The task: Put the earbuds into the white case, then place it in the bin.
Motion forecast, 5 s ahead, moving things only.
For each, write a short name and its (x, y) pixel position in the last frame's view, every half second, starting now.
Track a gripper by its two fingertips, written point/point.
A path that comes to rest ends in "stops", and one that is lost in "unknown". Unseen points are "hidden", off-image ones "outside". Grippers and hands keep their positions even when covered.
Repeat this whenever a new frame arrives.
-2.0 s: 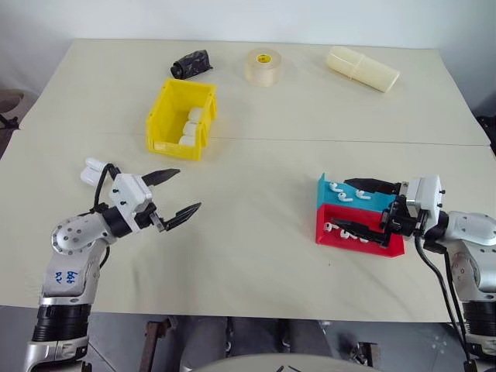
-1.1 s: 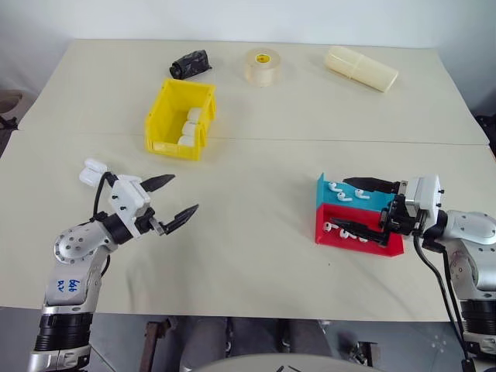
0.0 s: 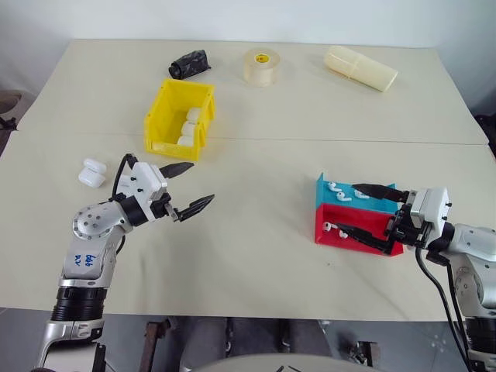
white earbud charging case: (128, 188) (128, 188) (128, 188) (127, 188) (125, 188) (124, 193) (153, 197) (209, 197) (239, 209) (269, 221) (283, 229)
left gripper: (195, 164)/(215, 195) (139, 186)/(169, 205) (93, 218)/(130, 220) (99, 200)/(135, 206) (113, 188)/(146, 198) (112, 196)/(139, 201) (142, 197)/(169, 209) (201, 188)/(223, 216) (233, 195)/(251, 230) (265, 203)/(278, 244) (281, 208)/(292, 252)
right gripper: (351, 186)/(336, 224) (329, 174)/(312, 215) (309, 174)/(296, 220) (307, 182)/(297, 228) (303, 184)/(293, 232) (301, 187)/(291, 232) (311, 188)/(299, 233) (331, 194)/(318, 237) (350, 205)/(335, 243) (368, 215)/(353, 250) (372, 219)/(359, 249)

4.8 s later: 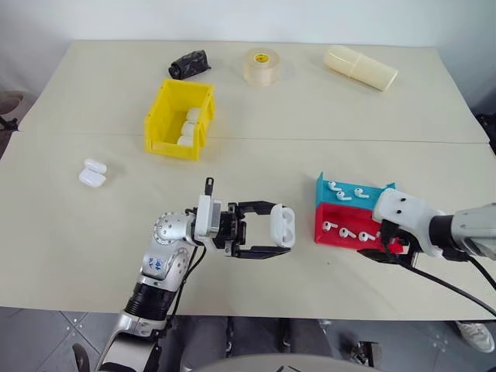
white earbud charging case: (283, 226) (284, 232) (284, 232) (284, 232) (281, 231) (277, 229) (273, 227) (274, 222) (277, 218) stops
white earbud: (367, 236) (367, 236) (367, 236) (367, 236) (361, 235) (346, 230) (331, 226) (309, 202) (290, 189) (287, 197) (284, 203)
left gripper: (281, 206)/(291, 250) (283, 212)/(293, 257) (283, 211)/(292, 256) (282, 211)/(292, 256) (280, 210)/(290, 255) (276, 208)/(285, 253) (272, 206)/(281, 252) (272, 203)/(281, 247) (275, 201)/(284, 243) stops
right gripper: (374, 218)/(357, 251) (370, 221)/(362, 245) (368, 225)/(363, 243) (367, 229)/(363, 241) (360, 229)/(357, 238) (344, 224)/(342, 234) (329, 219)/(326, 229) (306, 194)/(301, 207) (288, 181)/(281, 193) (287, 185)/(280, 201) (289, 184)/(278, 212)

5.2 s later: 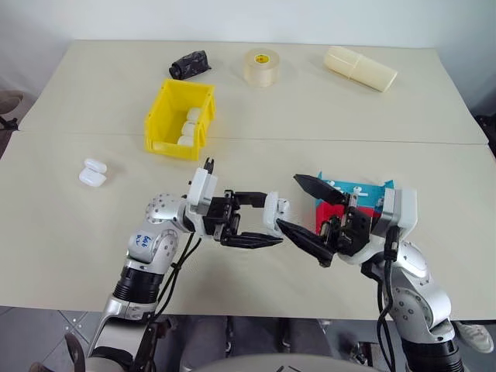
white earbud charging case: (276, 215) (276, 212) (286, 207) (291, 205) (291, 203) (291, 203) (292, 204) (291, 202) (289, 192) (291, 184) (292, 178)
white earbud: (282, 204) (281, 202) (290, 198) (296, 195) (295, 193) (295, 193) (296, 194) (296, 192) (293, 183) (295, 175) (296, 169)
white earbud: (361, 193) (361, 193) (361, 193) (361, 193) (361, 193) (361, 191) (358, 189) (352, 187) (325, 180) (308, 175) (306, 177)
left gripper: (274, 198)/(283, 240) (274, 196)/(284, 235) (282, 193)/(294, 228) (288, 191)/(300, 226) (288, 190)/(301, 223) (288, 190)/(301, 223) (288, 190)/(301, 224) (288, 189)/(301, 222) (285, 180)/(298, 211) (287, 174)/(301, 205) (287, 169)/(303, 199)
right gripper: (294, 176)/(276, 219) (370, 197)/(355, 236) (413, 195)/(397, 230) (381, 162)/(366, 191) (361, 173)/(355, 203) (359, 182)/(357, 195) (357, 182)/(355, 193) (351, 182)/(348, 191) (324, 176)/(319, 186) (307, 171)/(300, 180) (306, 173)/(298, 182)

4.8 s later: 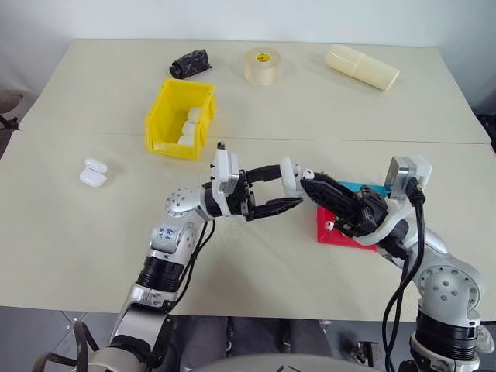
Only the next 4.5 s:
white earbud charging case: (292, 178) (291, 178) (276, 183) (260, 197) (262, 203) (263, 209) (220, 172) (175, 120) (172, 112) (172, 116)
white earbud: (296, 169) (295, 169) (280, 174) (265, 188) hidden hidden hidden hidden hidden hidden
white earbud: (308, 175) (304, 179) (285, 187) (267, 202) hidden hidden hidden hidden hidden hidden
left gripper: (288, 169)/(303, 199) (287, 170)/(302, 200) (272, 173)/(285, 203) (258, 185)/(266, 215) (259, 189)/(268, 220) (260, 194)/(269, 225) (213, 165)/(231, 184) (163, 120)/(189, 126) (160, 118)/(189, 129) (160, 152)/(185, 177)
right gripper: (308, 172)/(300, 181) (304, 174)/(296, 183) (316, 189)/(307, 207) (323, 201)/(316, 221) (320, 197)/(314, 213) (317, 194)/(312, 204) (322, 179)/(310, 202) (321, 173)/(303, 207) (322, 178)/(303, 214) (329, 186)/(315, 224)

